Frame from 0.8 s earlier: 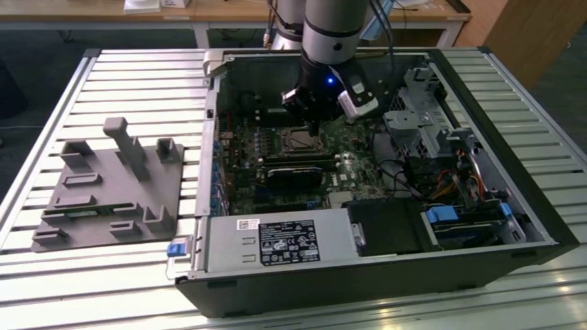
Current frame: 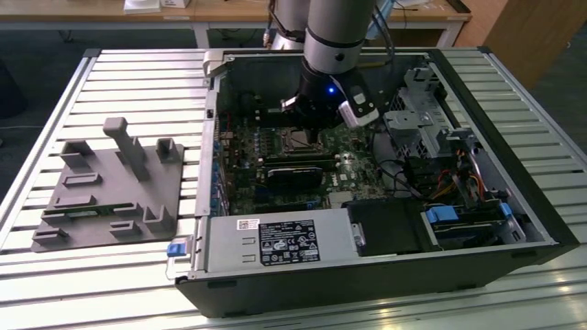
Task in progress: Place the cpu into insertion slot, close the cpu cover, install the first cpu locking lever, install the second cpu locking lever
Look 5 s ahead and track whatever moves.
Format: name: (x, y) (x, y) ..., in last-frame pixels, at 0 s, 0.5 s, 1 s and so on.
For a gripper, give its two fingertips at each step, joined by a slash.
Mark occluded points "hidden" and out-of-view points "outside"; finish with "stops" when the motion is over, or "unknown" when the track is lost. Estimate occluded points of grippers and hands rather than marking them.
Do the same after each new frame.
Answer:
metal CPU locking lever: (317, 141) (316, 142) (310, 143) (307, 145) (305, 146) (304, 147) (303, 148) stops
gripper: (311, 144)/(311, 144) (308, 146)/(308, 146) (298, 147)/(298, 147) (297, 150)/(297, 150) (296, 153)/(295, 153) (290, 153)/(290, 153) (290, 155)/(290, 155) (289, 156)/(289, 156) stops

